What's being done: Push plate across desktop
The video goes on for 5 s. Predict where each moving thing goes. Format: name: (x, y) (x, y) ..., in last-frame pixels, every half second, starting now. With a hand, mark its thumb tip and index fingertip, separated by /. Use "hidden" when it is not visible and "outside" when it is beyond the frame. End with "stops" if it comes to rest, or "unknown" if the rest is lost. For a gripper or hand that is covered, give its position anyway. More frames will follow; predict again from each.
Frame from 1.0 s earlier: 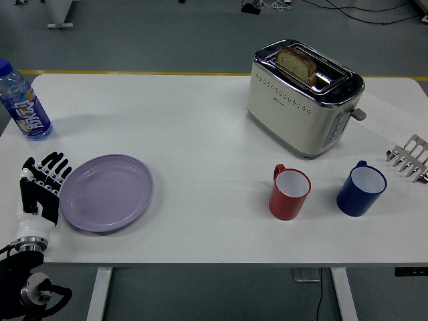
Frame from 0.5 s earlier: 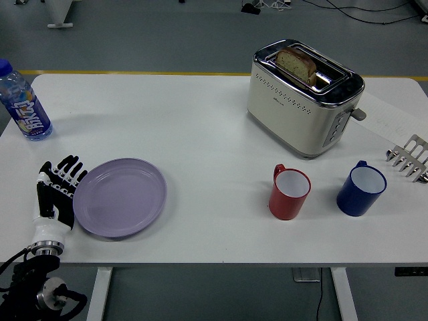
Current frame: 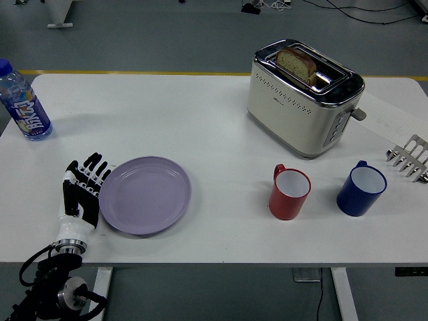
purple plate: (145, 195) (171, 198) (199, 209) (214, 215) (220, 218) stops
black and white robot hand: (75, 162)/(96, 154) (104, 160)/(125, 152) (133, 167)/(155, 160) (146, 167)/(169, 161) (131, 163)/(154, 158) (65, 145)/(88, 139) (6, 129)/(31, 126) (0, 131)/(24, 128) (0, 131)/(20, 127) (0, 131)/(16, 126) (0, 135)/(14, 131)

